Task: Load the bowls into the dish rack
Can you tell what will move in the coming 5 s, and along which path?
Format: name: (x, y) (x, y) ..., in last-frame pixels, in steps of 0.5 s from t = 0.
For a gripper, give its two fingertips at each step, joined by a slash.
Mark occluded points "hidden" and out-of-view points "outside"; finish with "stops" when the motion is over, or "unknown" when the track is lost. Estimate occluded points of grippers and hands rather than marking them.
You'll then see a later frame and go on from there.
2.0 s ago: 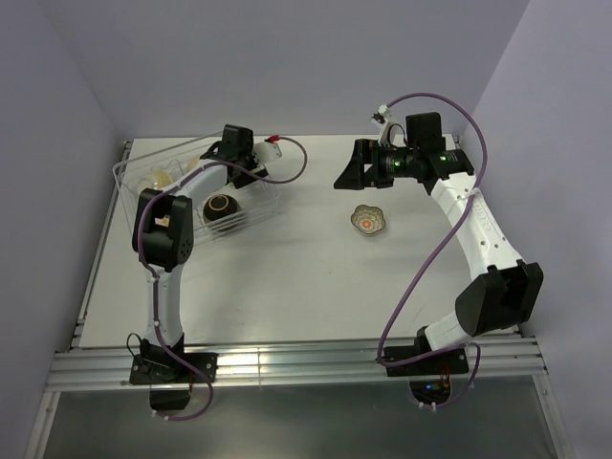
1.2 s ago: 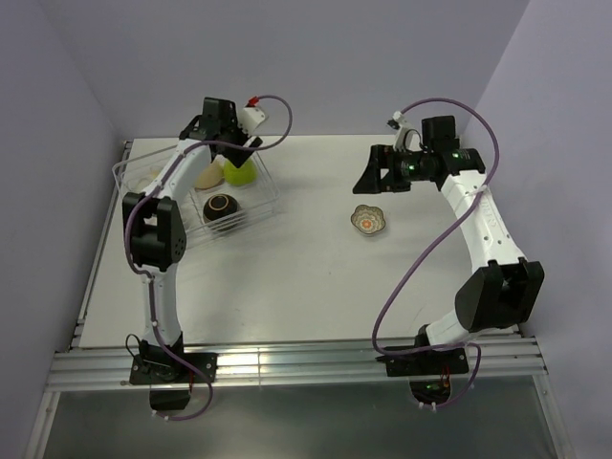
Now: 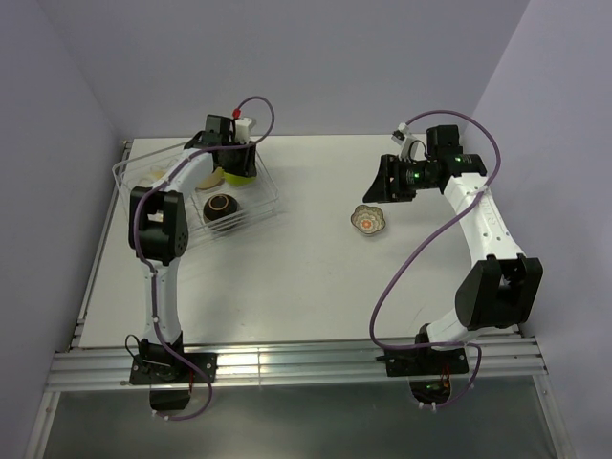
flower-shaped patterned bowl: (368, 220) (368, 220) (368, 220) (368, 220) (368, 220) (368, 220) (368, 220) (364, 217) (340, 215) (320, 232) (318, 203)
robot's left gripper: (246, 172)/(257, 174) (244, 171)/(261, 175) (243, 178)/(249, 180) (241, 202)/(246, 206) (240, 200)/(249, 210) (228, 165)/(244, 178) (225, 157)/(243, 168) (228, 179)/(244, 193) (278, 202)/(277, 227) (301, 205)/(304, 232) (295, 199)/(307, 198)
robot's right gripper: (364, 199)/(377, 200) (364, 199)/(377, 200) (363, 199)/(377, 200) (364, 200)/(378, 201) (371, 213)/(388, 212) (378, 220)/(395, 220) (377, 221)/(389, 221) (377, 221)/(377, 221) (350, 217)/(350, 217) (333, 236)/(333, 236) (331, 201)/(331, 201)

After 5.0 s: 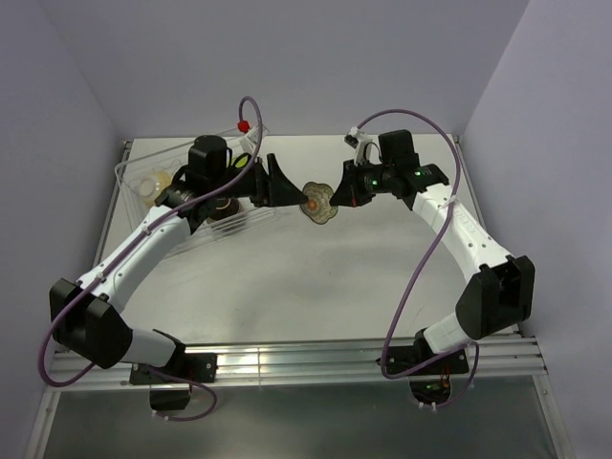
flower-shaped patterned bowl: (318, 203) (315, 204) (312, 206) (310, 206) (308, 206) (285, 189) (255, 173) (245, 174) (244, 177) (248, 182) (250, 186)
robot's left gripper: (295, 199)/(308, 198) (292, 204)/(305, 198) (295, 209)/(307, 201) (297, 210)/(306, 202) (299, 211)/(305, 205) (276, 205)/(284, 199) (237, 170)/(250, 175) (232, 164)/(244, 171) (234, 166)/(245, 174) (238, 173)/(240, 175) (238, 176)/(238, 176)
robot's right gripper: (331, 202)/(331, 202) (328, 201)/(328, 201) (325, 203)/(325, 203) (322, 202)/(322, 202) (322, 203)/(323, 202) (312, 205)/(328, 196) (320, 200)/(339, 191) (326, 197)/(347, 190) (329, 198)/(350, 191) stops

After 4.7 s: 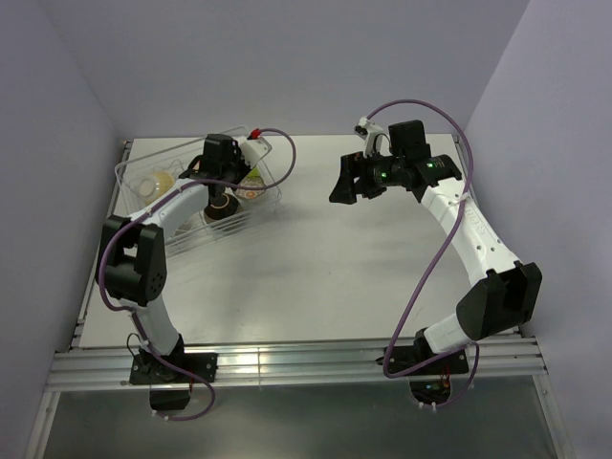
robot's left gripper: (239, 171)/(239, 171) (234, 169)/(241, 176) (236, 175)/(238, 184) (242, 189)/(241, 198) (247, 197)/(246, 205) (249, 202)/(249, 202) (252, 197)/(252, 198) (250, 189)/(250, 190) (253, 189)/(253, 189) (257, 191)/(257, 191) (256, 195)/(256, 195)
robot's right gripper: (331, 198)/(351, 191) (331, 198)/(352, 191) (332, 201)/(352, 193) (334, 203)/(354, 195) (335, 204)/(355, 196) (336, 204)/(356, 197) (335, 204)/(355, 197) (335, 205)/(354, 198) (335, 208)/(353, 202) stops

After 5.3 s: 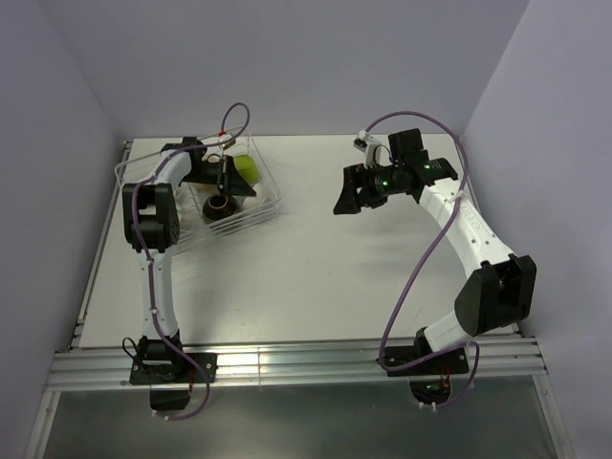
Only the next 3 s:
robot's left gripper: (256, 194)/(256, 194) (254, 188)/(254, 187) (242, 186)/(244, 183) (233, 169)/(242, 168) (206, 132)/(228, 140) (193, 182)/(220, 192) (192, 209)/(220, 219)
robot's right gripper: (335, 211)/(353, 205) (335, 213)/(353, 207) (335, 213)/(353, 207) (335, 213)/(353, 207) (342, 204)/(366, 194) (371, 218)/(399, 210) (383, 243)/(411, 233)

